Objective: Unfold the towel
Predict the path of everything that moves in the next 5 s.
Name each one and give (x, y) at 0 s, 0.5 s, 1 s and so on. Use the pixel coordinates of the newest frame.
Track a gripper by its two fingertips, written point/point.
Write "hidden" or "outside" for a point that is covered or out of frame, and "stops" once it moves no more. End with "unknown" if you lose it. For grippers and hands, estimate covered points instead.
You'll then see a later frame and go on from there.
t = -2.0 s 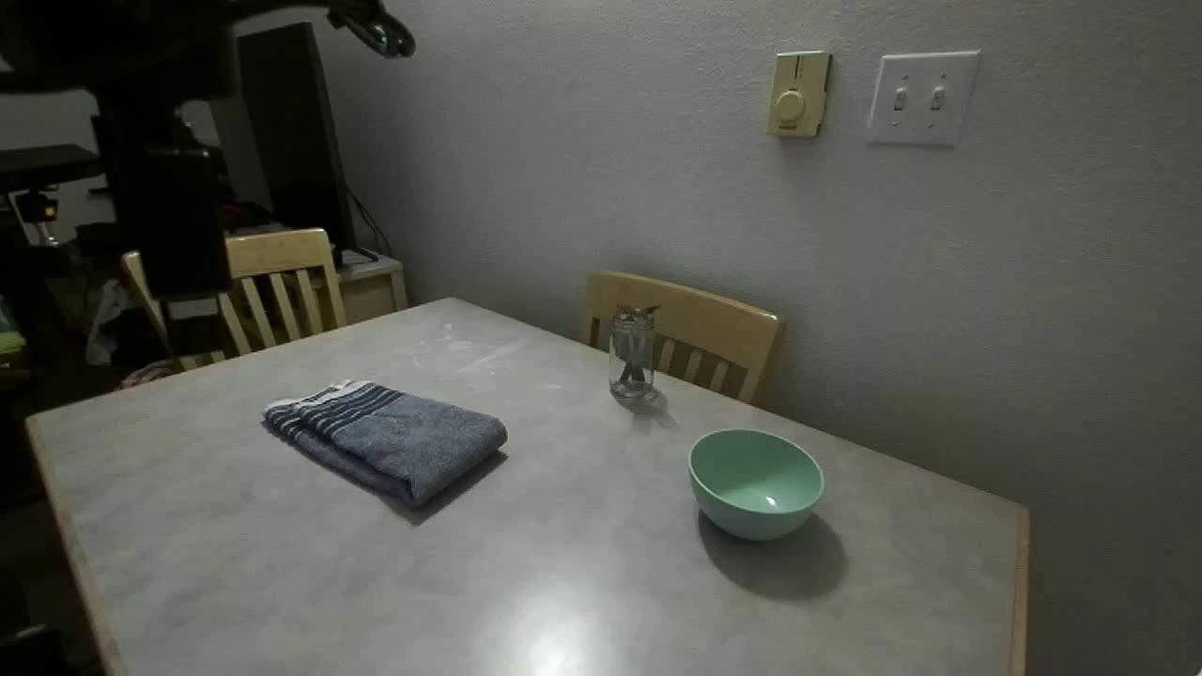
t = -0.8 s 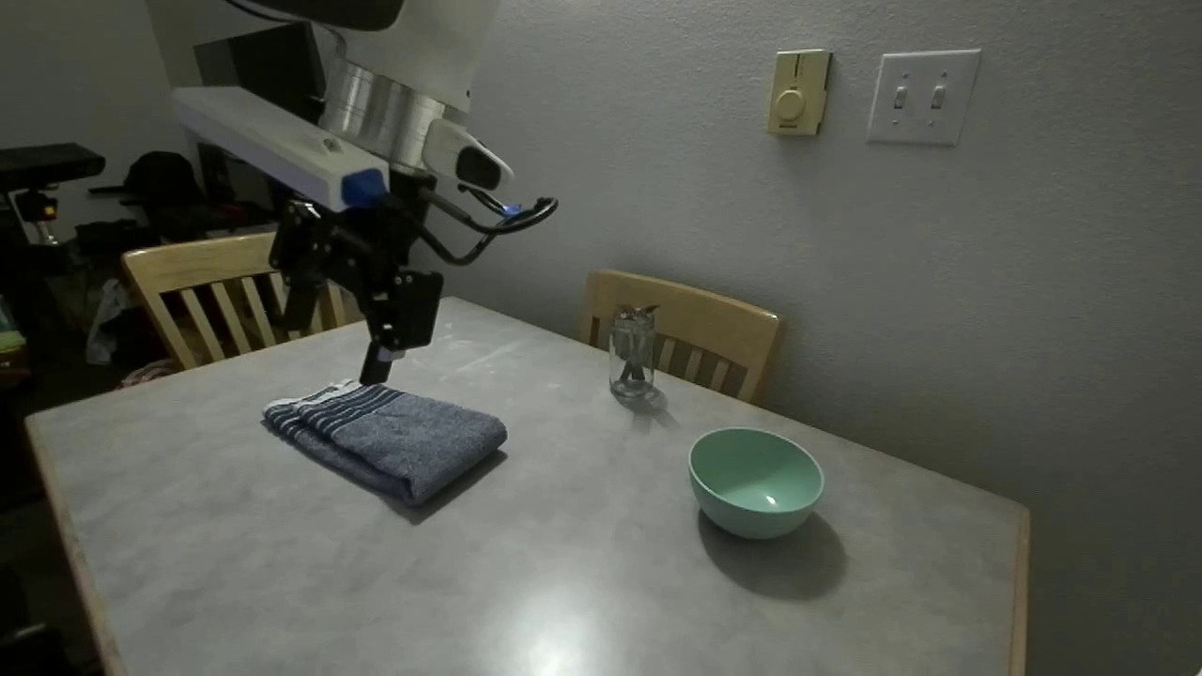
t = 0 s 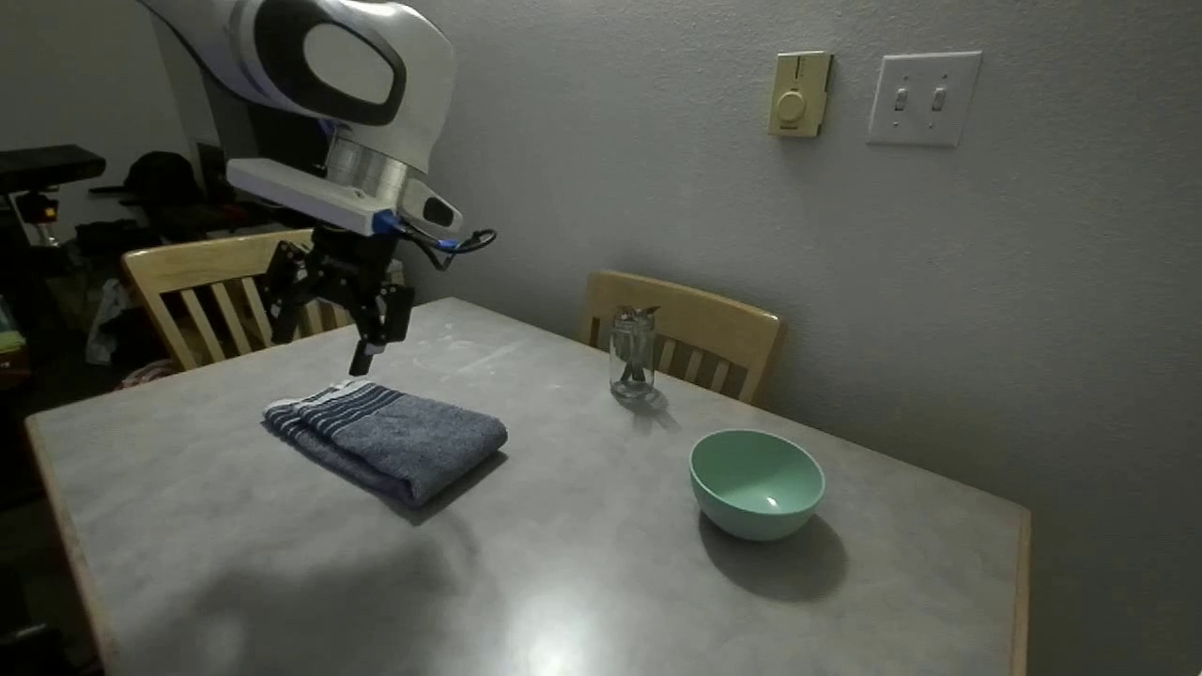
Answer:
gripper: (360, 372)/(288, 344) (365, 378)/(294, 351) (353, 386)/(285, 368) (354, 388)/(286, 370) (344, 400)/(279, 382) (342, 405)/(281, 388) (333, 386)/(283, 372) (325, 375)/(281, 365) (336, 392)/(293, 383) (333, 393)/(293, 392) (342, 399)/(305, 403)

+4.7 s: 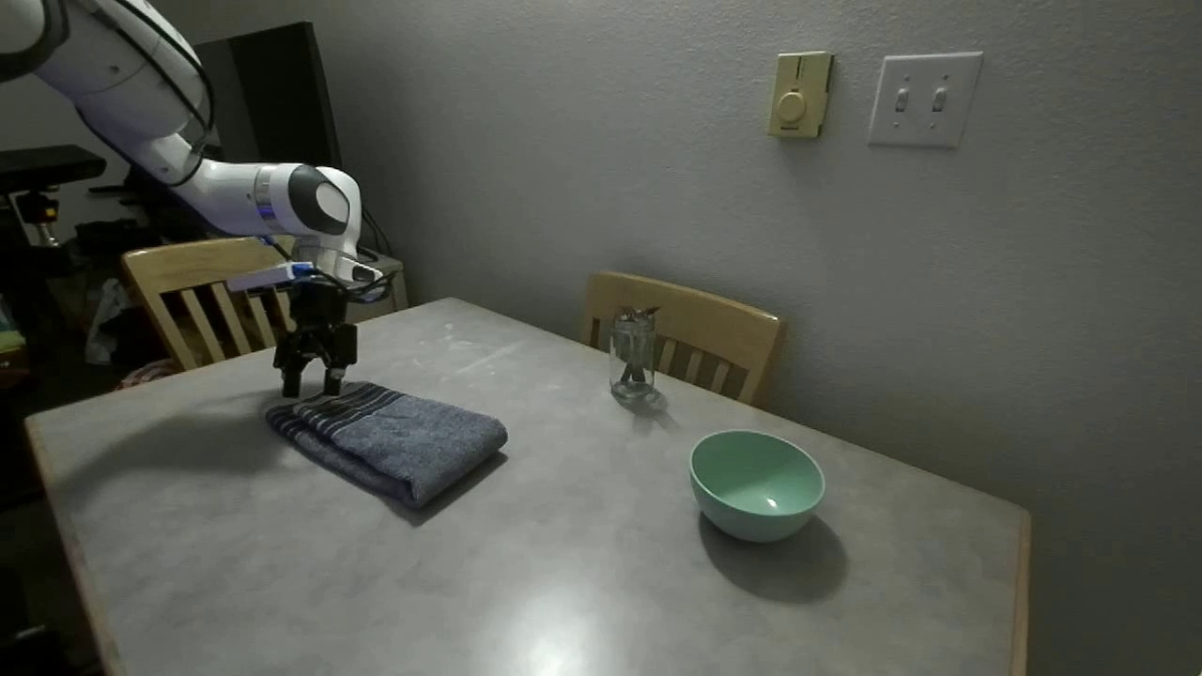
blue striped towel: (387, 443) (395, 446) (404, 448) (411, 451) (414, 451) (417, 452) (419, 453) (419, 452) (419, 451) (417, 448) (409, 420)
gripper: (333, 393)/(294, 395) (345, 402)/(310, 406) (362, 397)/(331, 405) (384, 391)/(359, 406) (388, 388)/(364, 403) (393, 387)/(369, 403) (390, 388)/(366, 406) (384, 396)/(366, 410) (378, 405)/(373, 409) (377, 403)/(376, 404) (374, 379)/(372, 380)

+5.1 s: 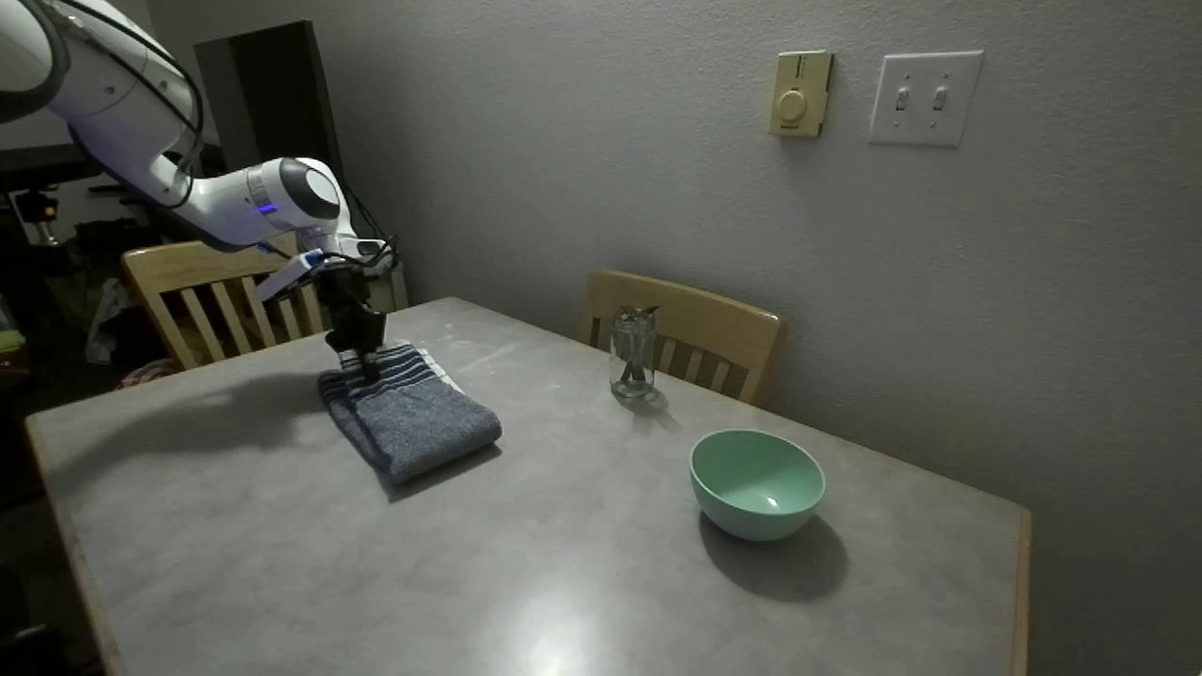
blue striped towel: (408, 415) (408, 388) (424, 375) (428, 374) (421, 392) (423, 398) (433, 412) (456, 434) (473, 460) (483, 487) (492, 511)
gripper: (374, 375)/(371, 376) (376, 356)/(373, 357) (402, 342)/(400, 343) (409, 337)/(406, 337) (406, 373)/(402, 373) (433, 380)/(430, 381) (446, 413)/(442, 415) (520, 450)/(515, 453) (565, 476)/(536, 492) (563, 444)/(501, 478) (496, 466)/(441, 483)

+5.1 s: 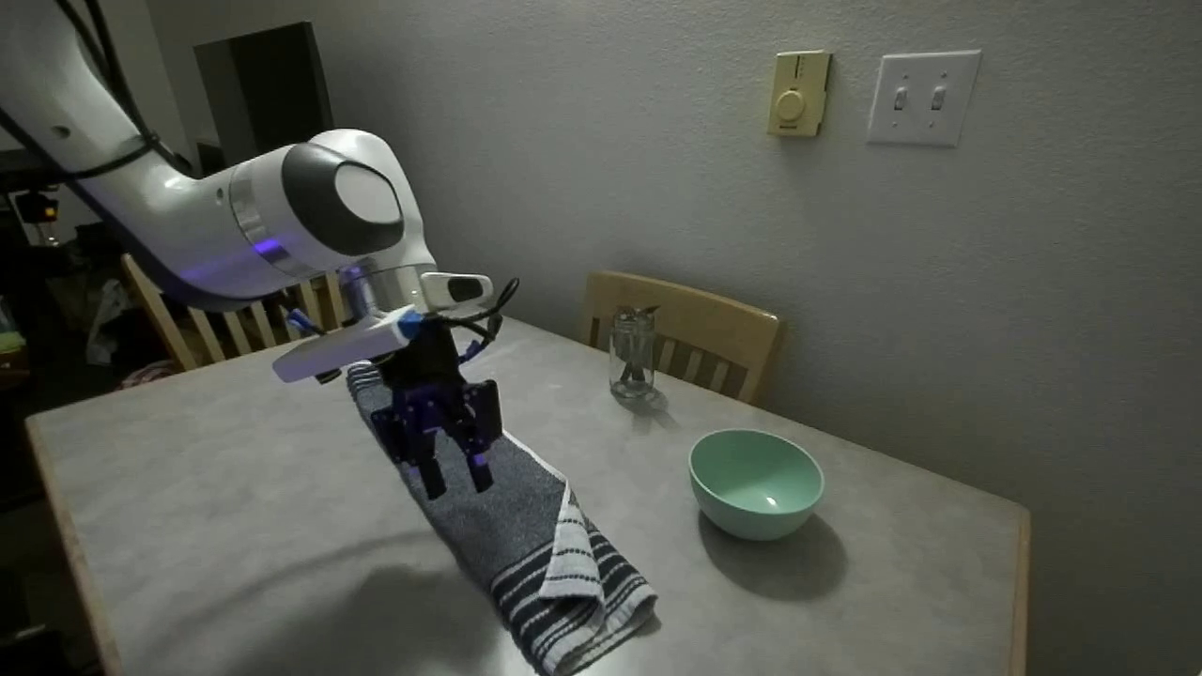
gripper: (486, 483)/(440, 491) (477, 532)/(471, 529) (482, 536)/(474, 531) (505, 537)/(505, 537) (533, 570)/(532, 570) (557, 627)/(539, 617) (574, 624)/(546, 605) (576, 609)/(563, 586) (574, 579)/(568, 562) (583, 576)/(581, 560) (597, 547)/(606, 544)

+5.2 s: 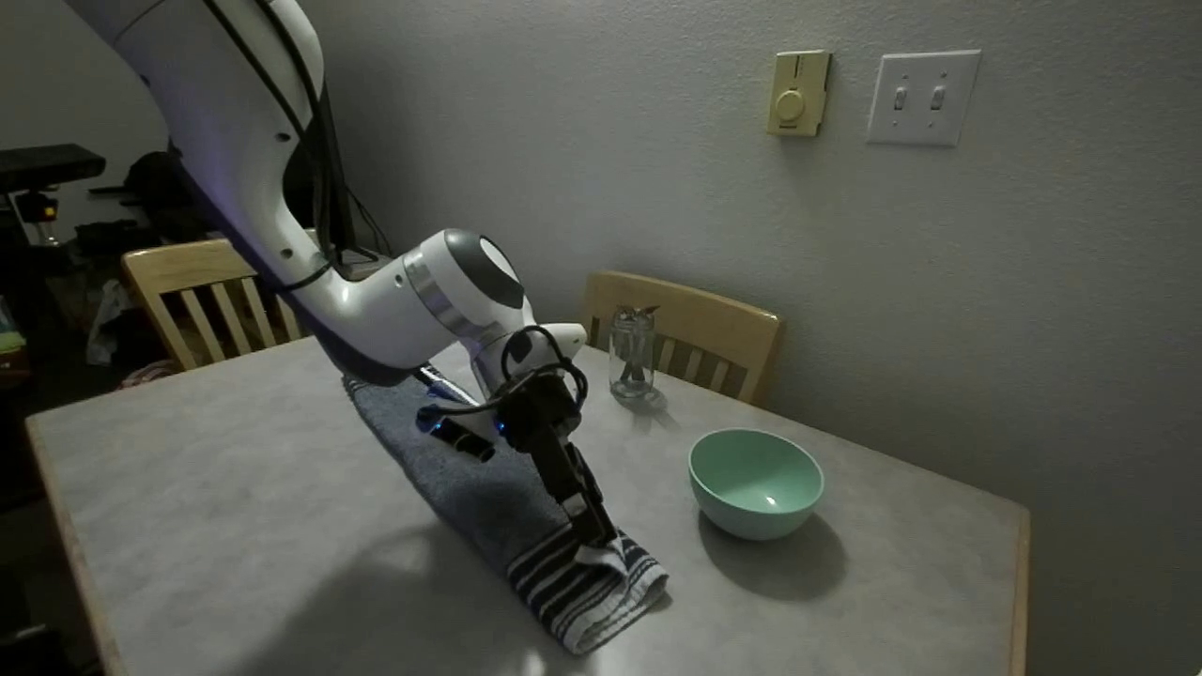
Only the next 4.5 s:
gripper: (596, 536)/(606, 539) (587, 511)/(587, 518) (578, 533)/(566, 534) (582, 547)/(567, 547) (609, 518)/(597, 533) (624, 510)/(621, 538) (622, 483)/(623, 515) (552, 406)/(543, 440) (508, 337)/(481, 364) (485, 310)/(452, 328)

